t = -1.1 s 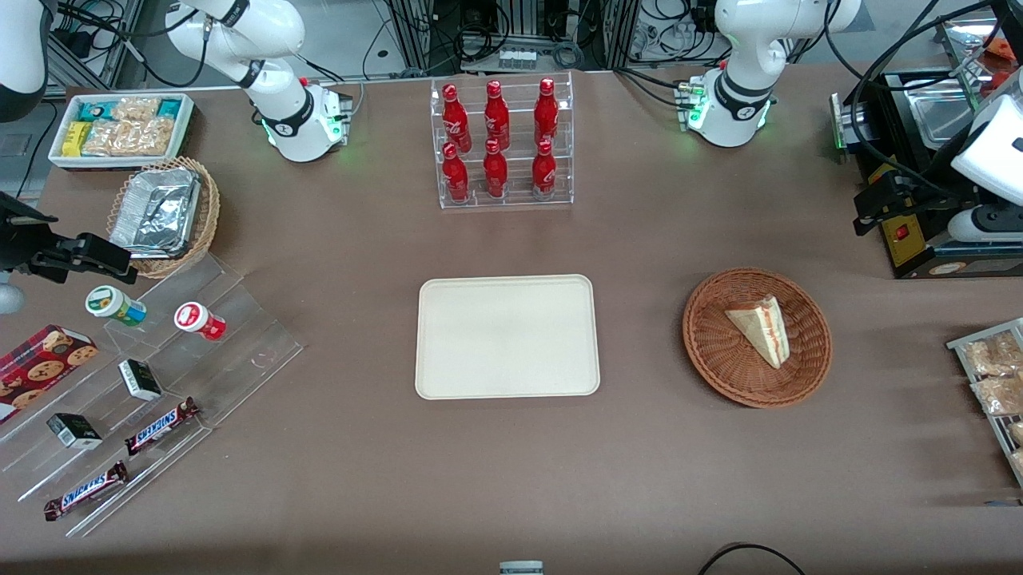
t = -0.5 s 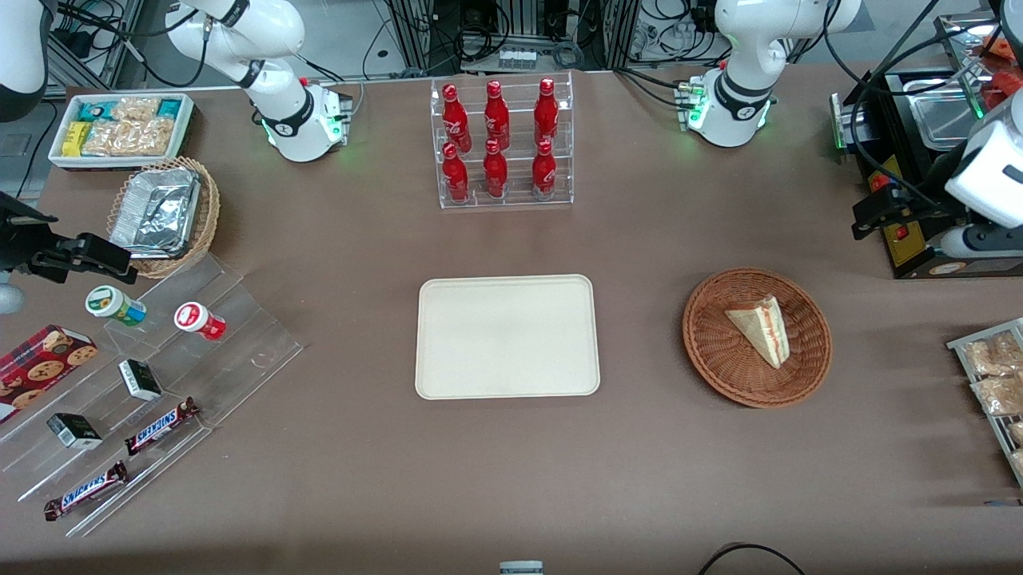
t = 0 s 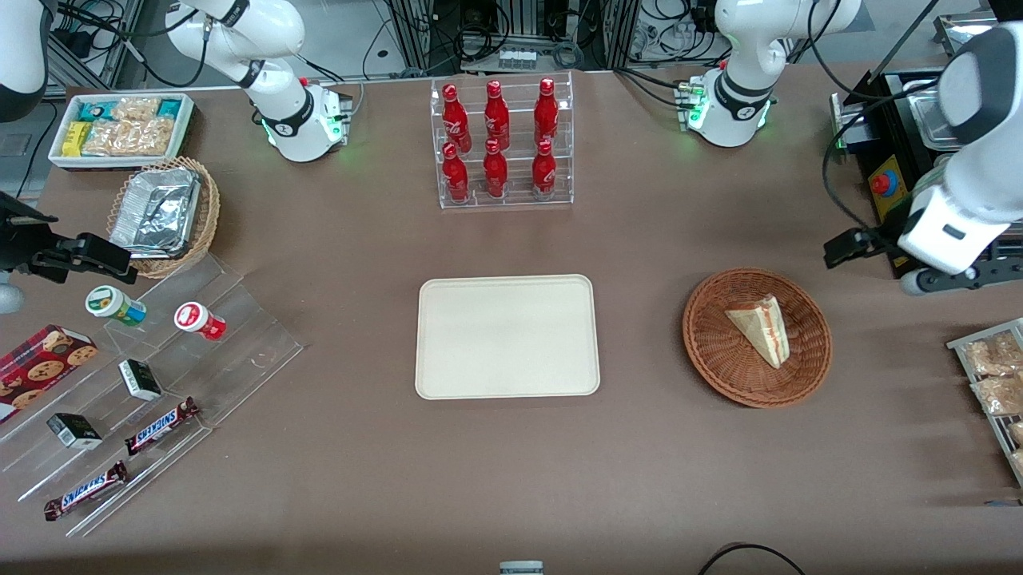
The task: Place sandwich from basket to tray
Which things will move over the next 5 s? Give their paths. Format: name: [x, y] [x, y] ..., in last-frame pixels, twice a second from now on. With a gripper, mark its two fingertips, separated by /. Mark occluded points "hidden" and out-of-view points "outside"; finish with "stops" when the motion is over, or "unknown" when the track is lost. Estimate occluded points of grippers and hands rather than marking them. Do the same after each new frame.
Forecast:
triangular sandwich: [762, 329] [762, 329] [762, 329] [762, 329] [762, 329] [773, 333] [763, 338] [677, 334] [599, 329] [555, 329] [546, 335]
gripper: [831, 262]/[888, 253] [795, 297]/[839, 276] [762, 311]/[801, 289] [748, 318]/[785, 296] [750, 320]/[776, 305] [764, 320]/[773, 315] [767, 317]/[774, 314] [670, 302]/[678, 301] [597, 300]/[605, 301] [556, 305]/[563, 306] [548, 317]/[554, 318]

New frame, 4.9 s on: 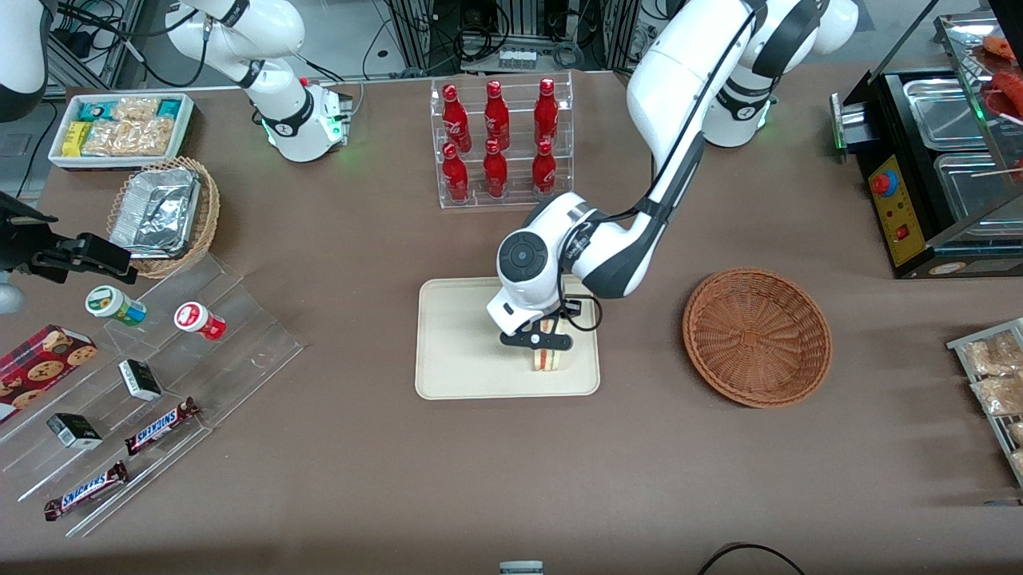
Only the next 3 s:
gripper: [549, 317]/[556, 318] [537, 318]/[561, 319] [537, 335]/[581, 335] [604, 361]/[657, 354] [727, 351]/[785, 337] [825, 294]/[888, 282] [864, 215]/[932, 204]

